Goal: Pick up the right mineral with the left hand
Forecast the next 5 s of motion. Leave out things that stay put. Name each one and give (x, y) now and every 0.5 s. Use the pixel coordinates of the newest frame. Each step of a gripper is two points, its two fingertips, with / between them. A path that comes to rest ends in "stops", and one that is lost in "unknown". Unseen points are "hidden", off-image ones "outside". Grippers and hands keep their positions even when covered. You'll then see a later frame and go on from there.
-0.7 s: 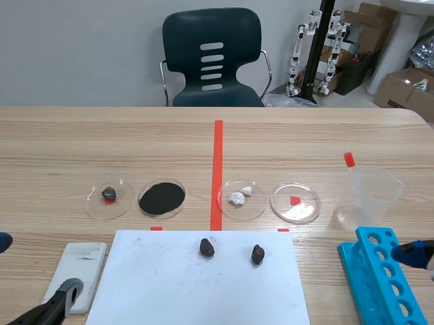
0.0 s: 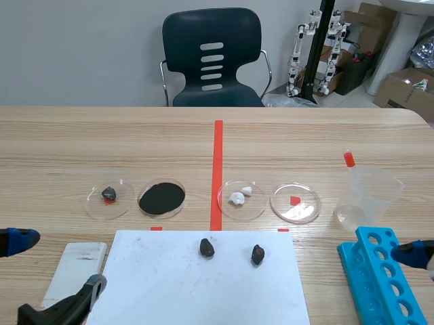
robot's left gripper: (43, 238)/(101, 275) (123, 239)/(177, 277) (156, 217)/(217, 240) (196, 216)/(259, 228) (238, 219)/(300, 236) (234, 229)/(292, 246) (235, 234)/(291, 253) (226, 238)/(280, 259) (237, 240)/(268, 252) (247, 245)/(258, 249) (250, 247)/(259, 251)

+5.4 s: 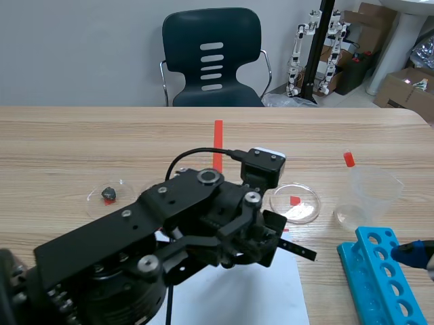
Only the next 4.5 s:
dark brown mineral: hidden hidden (62, 185) (20, 211) (8, 223) stops
robot's left gripper: (259, 231)/(268, 234) (173, 213)/(182, 215) (70, 182)/(81, 184) (29, 204)/(39, 208) (15, 222)/(26, 226) stops

